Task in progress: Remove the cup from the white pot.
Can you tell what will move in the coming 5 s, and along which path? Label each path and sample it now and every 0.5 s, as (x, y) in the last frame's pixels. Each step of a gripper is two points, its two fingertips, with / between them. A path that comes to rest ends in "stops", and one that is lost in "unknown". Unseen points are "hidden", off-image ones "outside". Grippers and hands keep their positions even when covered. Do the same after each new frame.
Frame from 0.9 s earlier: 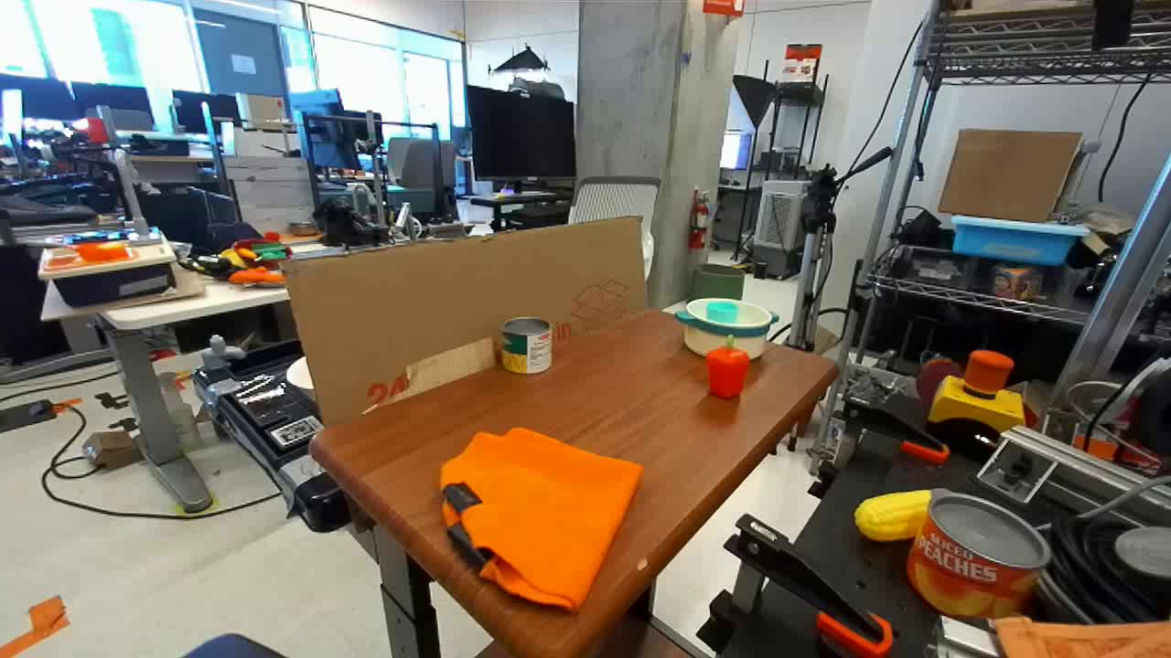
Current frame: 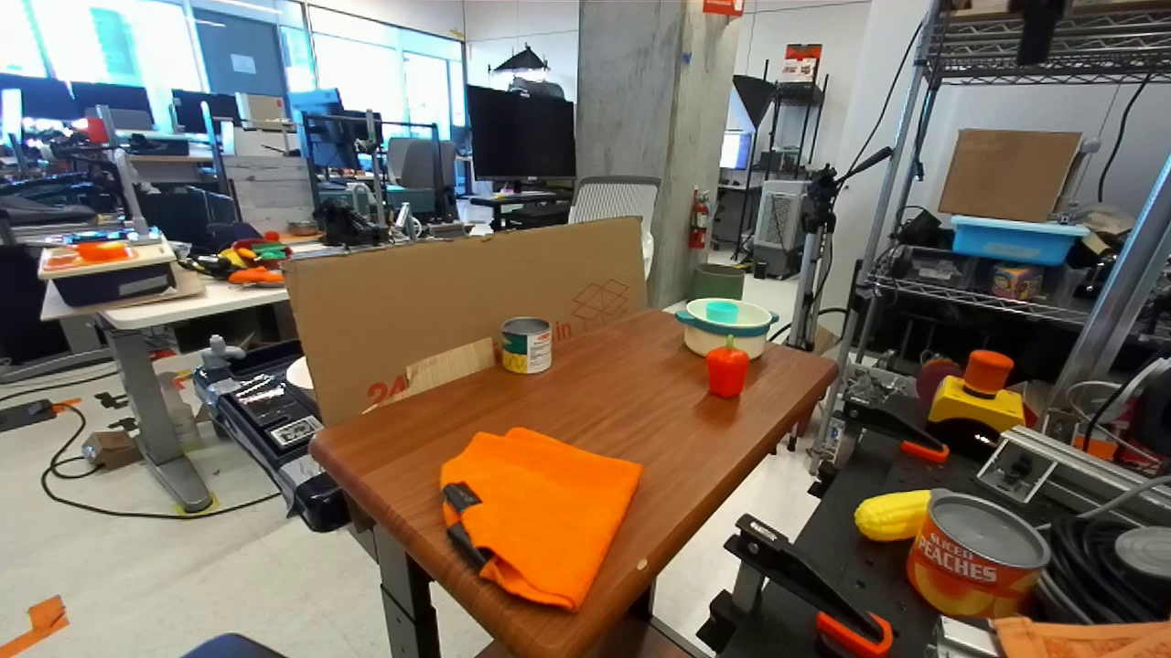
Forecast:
teal plastic cup: (721, 325) (721, 325) (721, 325) (721, 325) (721, 325) (721, 325) (721, 324) (724, 319) (732, 275) (713, 213) (687, 207)
gripper: (1037, 64)/(1032, 16) (869, 144)/(840, 134) (806, 206)/(772, 209) (767, 242)/(732, 250) (748, 275)/(712, 286) (744, 295)/(710, 310) (739, 312)/(709, 325) (732, 319)/(716, 327) (745, 273)/(731, 278) (729, 198)/(714, 197) (701, 200)/(685, 200)

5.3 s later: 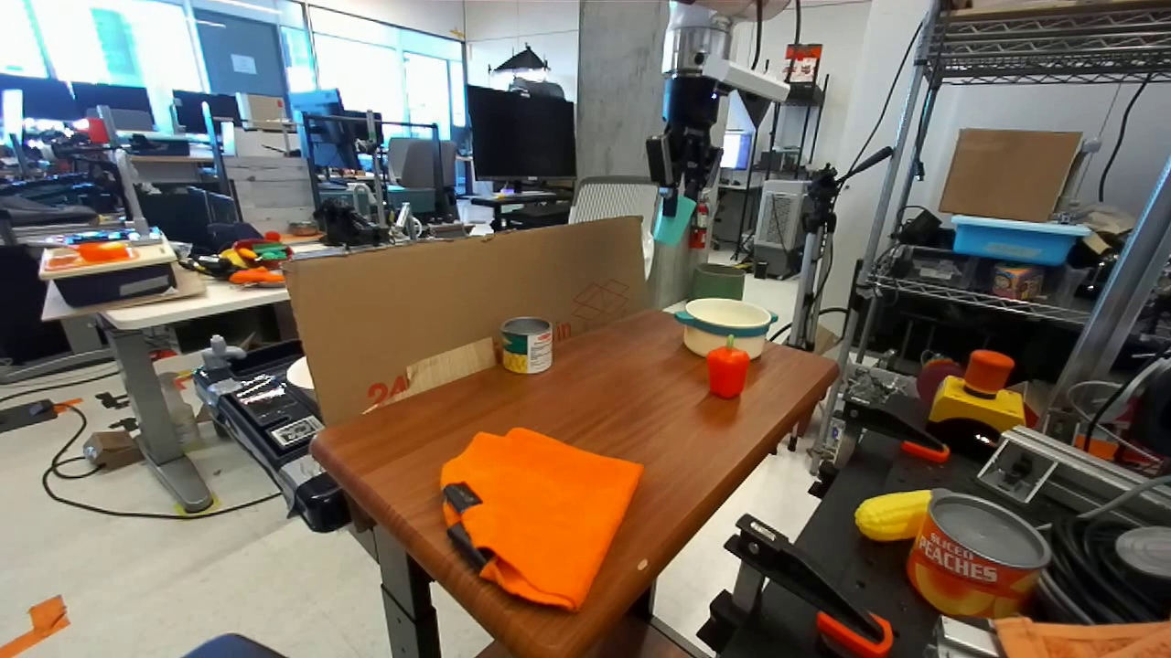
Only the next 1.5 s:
teal plastic cup: (673, 219) (657, 255) (653, 290) (655, 307)
gripper: (688, 217)/(671, 217) (669, 252)/(650, 253) (666, 290)/(646, 292) (672, 305)/(650, 308)

